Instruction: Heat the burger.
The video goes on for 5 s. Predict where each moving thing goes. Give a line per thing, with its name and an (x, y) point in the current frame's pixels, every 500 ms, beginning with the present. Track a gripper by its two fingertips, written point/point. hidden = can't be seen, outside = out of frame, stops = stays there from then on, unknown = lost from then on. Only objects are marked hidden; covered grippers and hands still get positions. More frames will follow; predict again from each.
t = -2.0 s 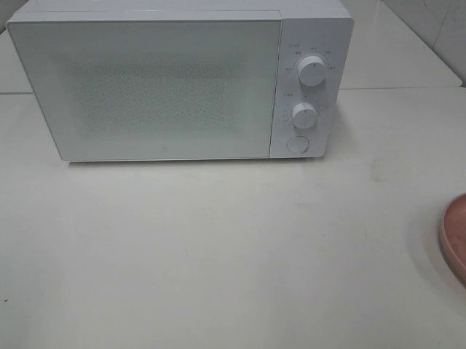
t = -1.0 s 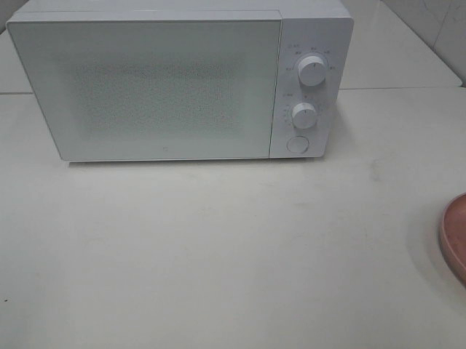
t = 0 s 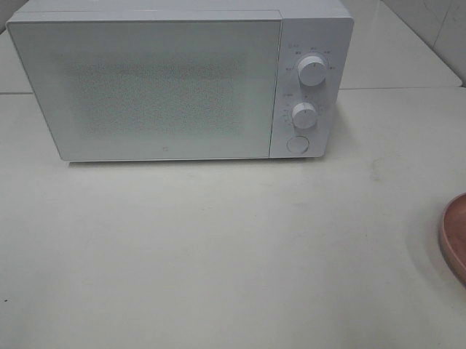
black robot gripper: outside outside outside (447, 65)/(451, 65) (434, 68)/(439, 68) (384, 90)/(390, 90) (336, 124)/(342, 124) (326, 141)/(331, 142) (330, 145)/(334, 145) (337, 166)/(338, 163) (337, 178)/(337, 174)

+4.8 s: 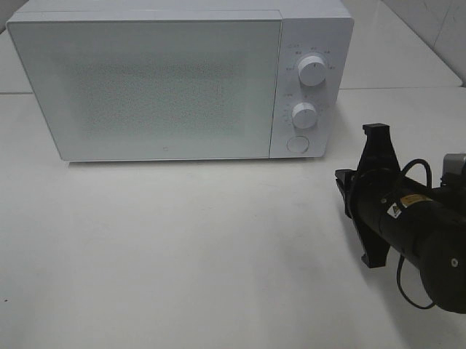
white microwave door: (155, 89) (155, 89) (155, 89) (155, 89) (155, 89) (155, 89) (155, 89) (151, 99) (131, 126) (95, 161) (67, 178)
black robot gripper: (341, 178)/(341, 173) (330, 179)/(330, 174) (315, 172)/(315, 168) (305, 160)/(305, 156) (303, 151)/(303, 147) (301, 147)/(301, 143) (297, 146)/(297, 142) stops

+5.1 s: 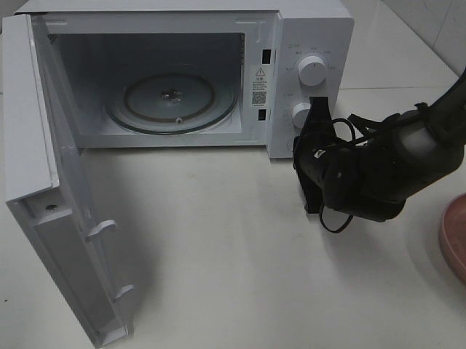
black robot gripper: (298, 145)/(298, 140) (298, 158)/(298, 154) (290, 171)/(291, 167) (293, 188)/(296, 185) (300, 232)/(315, 230) (361, 246)/(392, 245) (430, 270)/(449, 254) (462, 256)/(465, 233) (450, 267)/(462, 242) (442, 275)/(457, 247) (448, 273)/(459, 251)

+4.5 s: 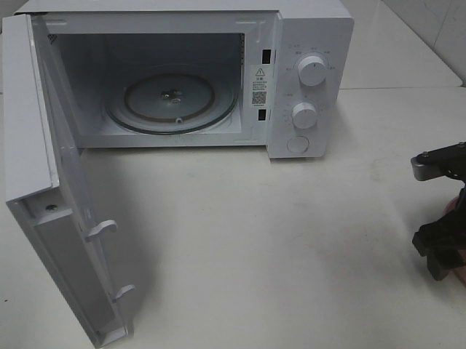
pink plate: (465, 244) hidden hidden hidden hidden hidden hidden (448, 220) (412, 226) (367, 227) (324, 218)
burger: hidden hidden hidden hidden hidden hidden hidden hidden (406, 195) (371, 197) (323, 193)
black robot gripper: (442, 275)/(457, 247) (448, 273)/(459, 251) (455, 272)/(462, 255) (463, 266)/(465, 255) (465, 253)/(465, 243) (465, 245)/(465, 236) (461, 244)/(464, 235) (438, 250)/(440, 240) (406, 266)/(407, 255) (373, 274)/(374, 262) (339, 266)/(340, 254)

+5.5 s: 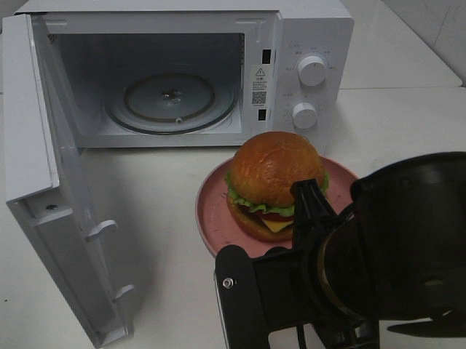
pink plate: (280, 210) (281, 193) (274, 191) (267, 189) (256, 177) (242, 164) (217, 153) (195, 141) (184, 135) (179, 125) (177, 112)
burger: (277, 186) (275, 167) (267, 165) (259, 162) (251, 149) (239, 135) (215, 124) (193, 115) (180, 109) (173, 100) (170, 90)
black robot gripper: (306, 257)/(307, 245) (307, 233)/(309, 222) (306, 227)/(308, 215) (304, 221)/(305, 209) (296, 206)/(298, 195) (286, 192)/(287, 181) (259, 178)/(261, 168) (231, 164)/(232, 155) (213, 156)/(214, 147) (203, 145)/(204, 136) (197, 131)/(198, 123)

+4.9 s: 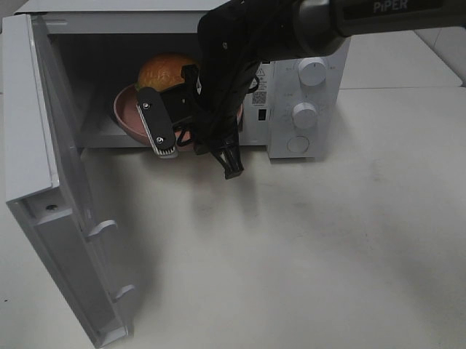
pink plate: (178, 113) (175, 108) (173, 104) stops
burger: (170, 91) (168, 86) (167, 83) stops
black robot gripper: (198, 132)/(199, 124) (193, 127)/(194, 119) (191, 125)/(191, 115) (199, 135)/(198, 114) (207, 146)/(204, 113) (230, 160)/(226, 122) (258, 181)/(254, 138) (290, 200)/(291, 160) (338, 205)/(343, 176) (410, 219)/(411, 190) outside

